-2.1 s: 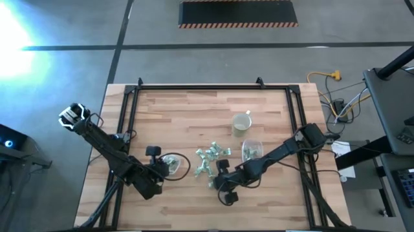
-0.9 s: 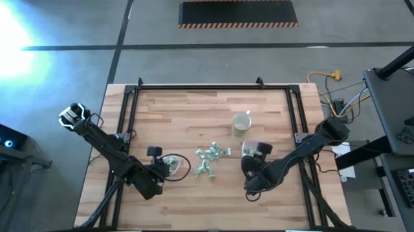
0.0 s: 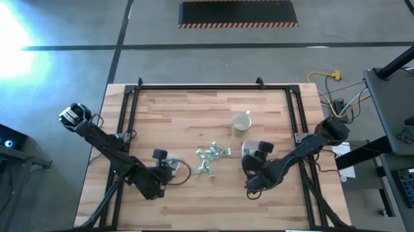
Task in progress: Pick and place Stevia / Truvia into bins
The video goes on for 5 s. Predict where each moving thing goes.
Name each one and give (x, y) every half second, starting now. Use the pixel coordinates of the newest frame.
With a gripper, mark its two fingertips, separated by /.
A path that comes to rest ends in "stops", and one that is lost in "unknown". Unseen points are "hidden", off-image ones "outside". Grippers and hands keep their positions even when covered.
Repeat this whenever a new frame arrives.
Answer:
green sweetener packet: (199, 171) (199, 171) (199, 171) (199, 171) (199, 171) (199, 171) (199, 171) (198, 170) hidden (171, 165) (171, 166)
robot's left gripper: (176, 170)/(175, 175) (188, 175)/(187, 180) (197, 175)/(196, 180) (202, 175)/(201, 179) (199, 173)/(197, 177) (199, 171)/(198, 175) (196, 168)/(196, 171) (198, 167)/(198, 167) (186, 159)/(186, 159) (169, 165)/(169, 165) (166, 167)/(166, 167)
robot's right gripper: (252, 158)/(254, 154) (247, 162)/(248, 159) (246, 164)/(246, 162) stops

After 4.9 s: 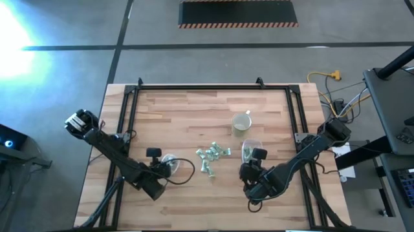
green sweetener packet: (210, 172) (210, 172) (210, 172) (210, 172) (210, 172) (210, 172) (210, 172) (213, 168) (217, 164) (225, 161) (234, 158)
robot's left gripper: (166, 167)/(166, 167) (168, 164)/(168, 166) (170, 163)/(170, 170) (171, 156)/(173, 163) (172, 152)/(174, 158) (172, 152)/(174, 159) (173, 157)/(175, 164) (174, 157)/(175, 164) (175, 153)/(176, 160) stops
robot's right gripper: (244, 165)/(244, 163) (244, 165)/(244, 163) (237, 171)/(237, 168) (220, 182)/(219, 179) (214, 180)/(213, 174) (210, 180)/(209, 175) (212, 176)/(212, 173) (213, 171)/(213, 171) (217, 165)/(217, 165) (225, 161)/(225, 161) (246, 157)/(246, 157)

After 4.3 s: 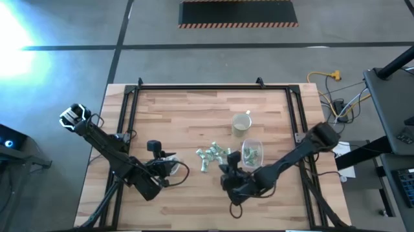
green sweetener packet: (221, 162) (231, 159) (240, 156) (248, 154) stops
robot's left gripper: (175, 153)/(177, 160) (175, 153)/(177, 160) (176, 154)/(177, 161) (176, 155)/(177, 162) (193, 165)/(192, 172) (202, 166)/(200, 173) (207, 166)/(206, 172) (207, 163)/(206, 170) (205, 164)/(205, 167) (205, 165)/(205, 165) (190, 163)/(190, 163)
robot's right gripper: (220, 165)/(220, 165) (241, 155)/(241, 155) (246, 158)/(246, 158) (246, 160)/(247, 156) (238, 164)/(239, 159) stops

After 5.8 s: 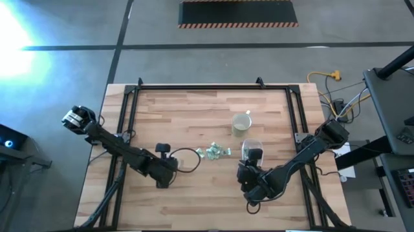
robot's left gripper: (174, 167)/(174, 167) (173, 163)/(173, 168) (171, 157)/(171, 162) (170, 160)/(170, 165) (172, 162)/(172, 166) (174, 151)/(175, 155) stops
robot's right gripper: (239, 163)/(240, 160) (239, 163)/(239, 161) (239, 163)/(239, 161) (239, 163)/(239, 161) (239, 164)/(239, 161) (232, 160)/(232, 157) (223, 155)/(223, 151) (223, 153)/(224, 148) (222, 154)/(222, 148) (223, 153)/(223, 149) (222, 152)/(222, 152)

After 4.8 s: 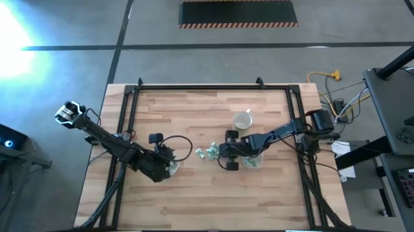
robot's right gripper: (223, 151)/(223, 151) (221, 158)/(221, 158) (234, 160)/(234, 160) (249, 156)/(249, 156) (250, 156)/(251, 153) (236, 161)/(237, 156) (220, 163)/(220, 159) (219, 154)/(219, 148) (216, 157)/(217, 149) stops

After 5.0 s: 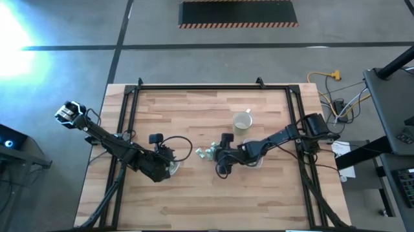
green sweetener packet: (212, 152) (213, 151) (214, 150) (215, 148) (234, 153) (249, 152) stops
robot's left gripper: (174, 151)/(175, 156) (174, 151)/(175, 156) (174, 151)/(175, 156) (174, 151)/(175, 156) (174, 151)/(175, 156) (174, 151)/(175, 156) (174, 151)/(175, 156) (179, 154)/(180, 159) (200, 159)/(199, 163) (204, 154)/(204, 158) (203, 154)/(203, 158)
robot's right gripper: (215, 155)/(216, 147) (217, 153)/(217, 148) (217, 151)/(217, 151) (218, 148)/(218, 148) (237, 154)/(237, 154) (254, 158)/(254, 158) (257, 157)/(257, 156) (255, 159)/(257, 154) (241, 161)/(242, 156) stops

